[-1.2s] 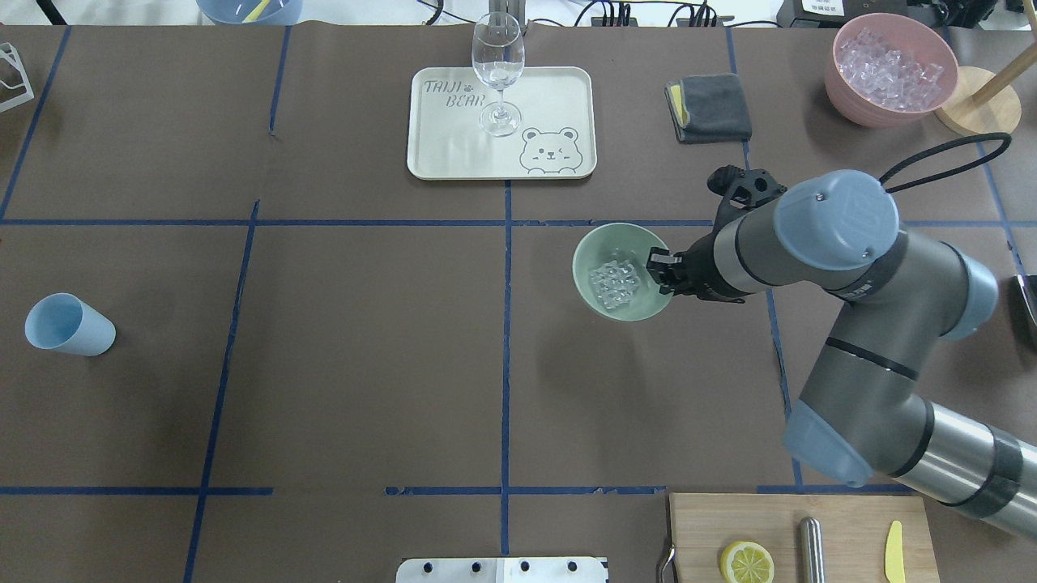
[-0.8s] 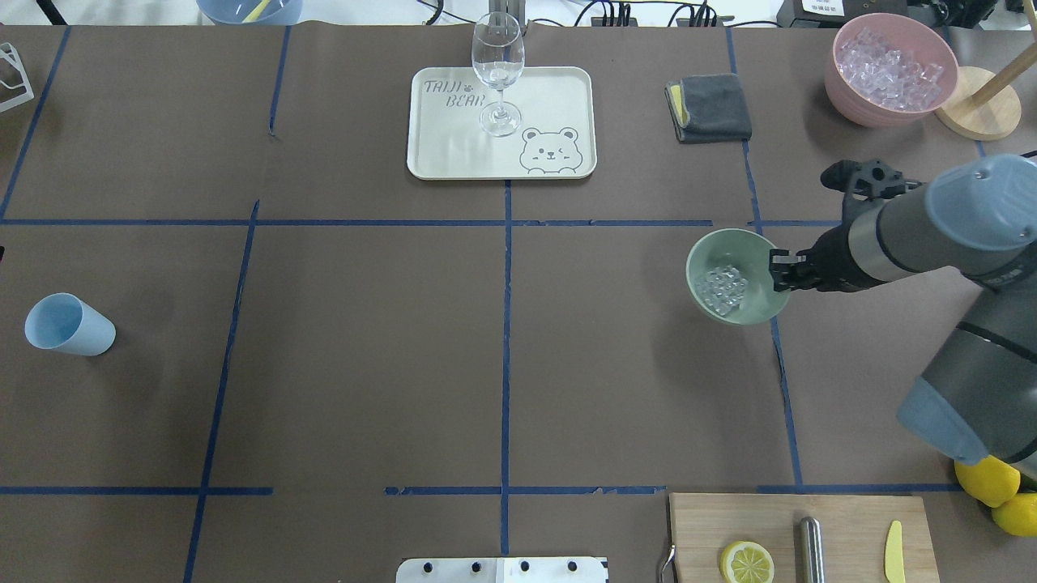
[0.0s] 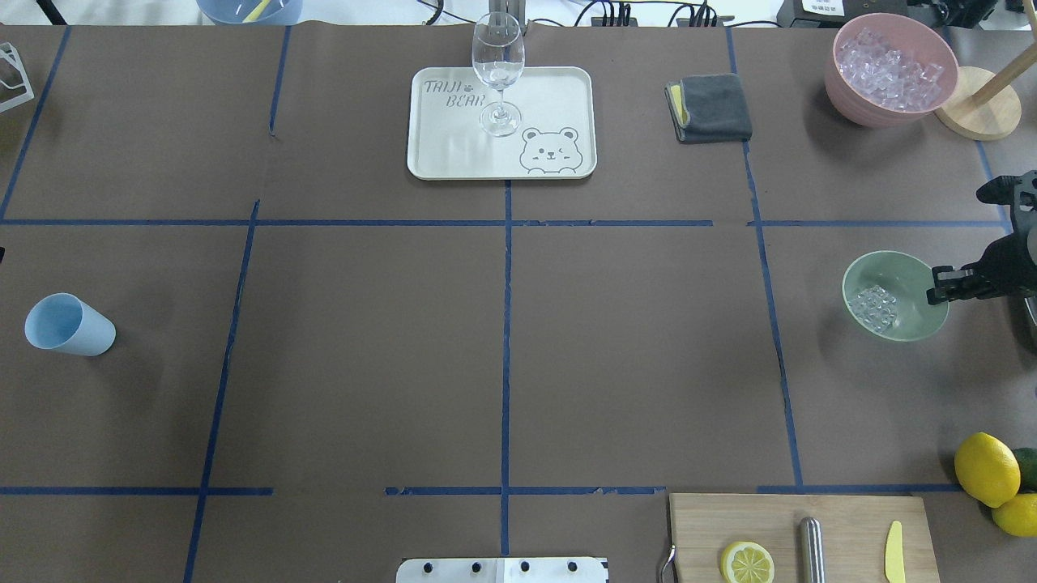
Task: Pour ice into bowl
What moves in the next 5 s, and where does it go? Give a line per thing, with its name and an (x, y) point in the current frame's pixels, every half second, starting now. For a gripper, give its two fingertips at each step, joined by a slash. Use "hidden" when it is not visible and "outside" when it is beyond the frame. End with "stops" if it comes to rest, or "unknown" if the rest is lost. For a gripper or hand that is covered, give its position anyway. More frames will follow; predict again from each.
robot's right gripper: (931, 298)/(933, 298) (925, 304)/(930, 304) (919, 290)/(956, 293) (976, 253)/(1028, 262) outside outside outside outside outside outside outside

